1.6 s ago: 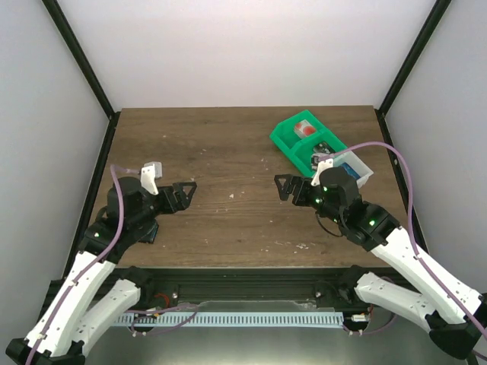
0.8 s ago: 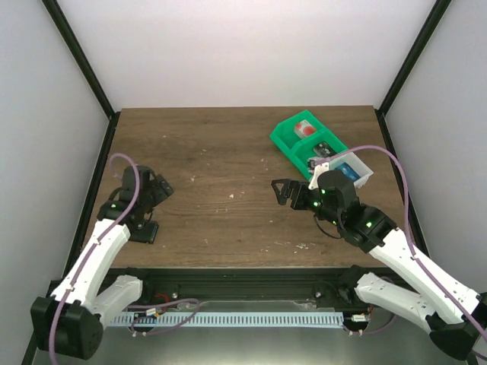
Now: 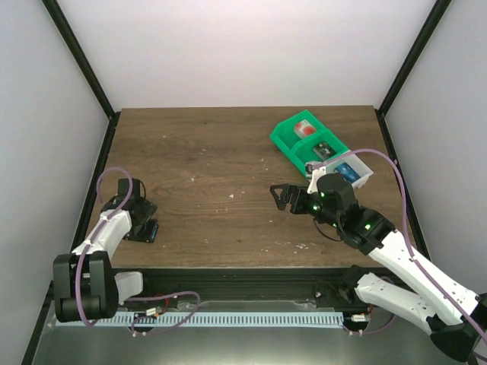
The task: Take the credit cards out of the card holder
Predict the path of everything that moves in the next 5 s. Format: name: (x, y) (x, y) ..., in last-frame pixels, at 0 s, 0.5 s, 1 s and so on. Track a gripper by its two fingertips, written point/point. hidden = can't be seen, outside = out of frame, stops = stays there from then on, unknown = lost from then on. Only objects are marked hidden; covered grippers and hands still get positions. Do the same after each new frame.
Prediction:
black card holder: (142, 231) (176, 221) (203, 213) (204, 213) (210, 216) (226, 224) (228, 225) stops
robot's left gripper: (135, 229)/(149, 210) (171, 205)/(185, 194) (199, 207)/(211, 201) (181, 211)/(190, 204) (199, 210)/(205, 207) (217, 219)/(222, 216) (217, 224)/(222, 220) stops
robot's right gripper: (271, 188)/(296, 189) (271, 189)/(296, 190) (267, 192)/(291, 192) (249, 215)/(260, 215) (241, 212)/(250, 211) (230, 214)/(238, 213) (229, 223)/(237, 221) (229, 223)/(237, 221) (232, 222)/(234, 221) stops

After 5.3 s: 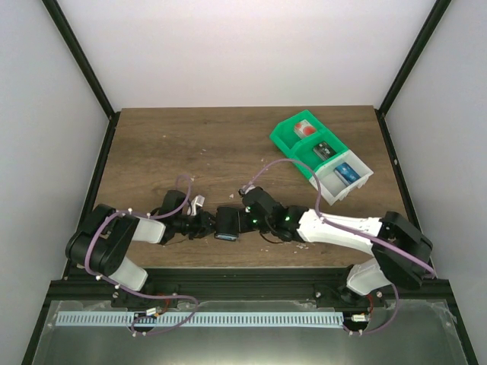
black card holder: (228, 224) (229, 227) (234, 232) (236, 232) (236, 233) (236, 233) (237, 233) (237, 232) (233, 231) (230, 233) (237, 234)
robot's left gripper: (219, 226)/(223, 223) (214, 212)/(217, 210) (229, 231)/(229, 231) (231, 234)/(231, 234) (232, 234)/(232, 234) (232, 233)/(232, 233) (233, 233)/(233, 233) (231, 229)/(236, 225) (217, 221)/(227, 217) (216, 233)/(224, 230) (223, 231)/(223, 231)
robot's right gripper: (233, 218)/(233, 218) (233, 221)/(233, 221) (231, 226)/(231, 226) (235, 226)/(238, 225) (233, 227)/(243, 223) (237, 227)/(244, 223) (246, 223)/(246, 223) (252, 220)/(252, 220) (236, 221)/(236, 221) (244, 218)/(244, 218) (253, 224)/(263, 221)

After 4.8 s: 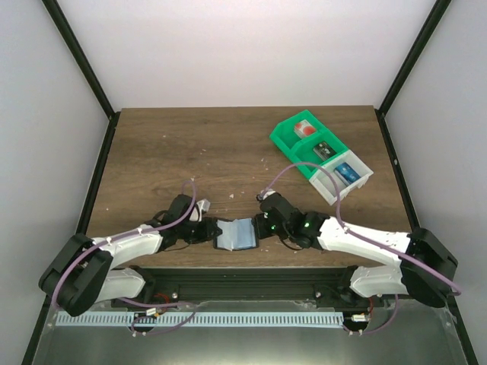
robot's right gripper: (252, 222)/(257, 220) (246, 220)/(261, 217) (239, 232)/(251, 231) (241, 234)/(254, 234) (237, 235)/(249, 235) (227, 236)/(236, 235) (240, 234)/(252, 233) (238, 236)/(250, 235) (229, 239)/(240, 238) (234, 233)/(246, 232) (243, 234)/(257, 233)

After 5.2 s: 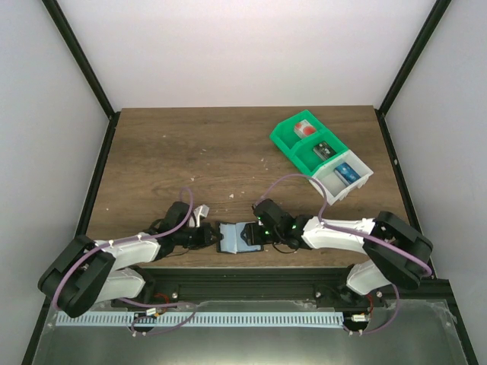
robot's right gripper: (242, 235)/(255, 234) (235, 235)/(248, 234) (242, 234)/(255, 233) (238, 236)/(252, 235) (237, 235)/(250, 234) (237, 234)/(250, 233) (240, 235)/(254, 234) (236, 234)/(249, 233) (226, 238)/(238, 237) (222, 237)/(232, 237) (222, 238)/(232, 237)

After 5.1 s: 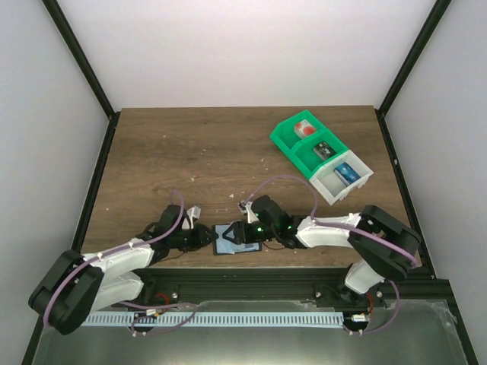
robot's right gripper: (223, 236)/(234, 235) (235, 229)/(247, 228) (233, 235)/(245, 235) (220, 238)/(230, 238) (220, 228)/(230, 227) (239, 237)/(252, 237) (240, 235)/(253, 235) (240, 234)/(253, 234) (235, 235)/(248, 235) (233, 236)/(244, 237) (229, 235)/(239, 235)

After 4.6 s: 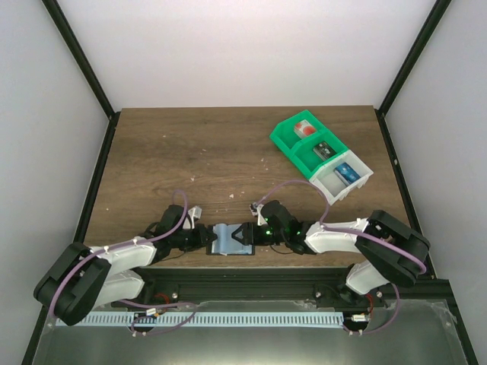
blue credit card: hidden hidden (222, 239) (222, 239) (222, 240) (223, 240) (223, 240) (223, 239) (224, 238) (229, 236) (237, 234)
robot's left gripper: (216, 237)/(217, 236) (216, 237)/(217, 236) (214, 237)/(216, 236) (204, 227)/(208, 225) (214, 237)/(216, 236) (217, 238)/(217, 238) (215, 238)/(215, 238) (215, 238)/(215, 238) (216, 239)/(216, 239) (215, 239)/(215, 239) (215, 225)/(224, 222)
robot's right gripper: (232, 236)/(243, 237) (226, 234)/(236, 234) (214, 233)/(224, 234) (218, 234)/(226, 234) (226, 238)/(232, 238) (227, 236)/(233, 236) (225, 236)/(231, 236) (224, 234)/(230, 236) (221, 236)/(226, 237) (229, 235)/(229, 235) (242, 231)/(242, 231)

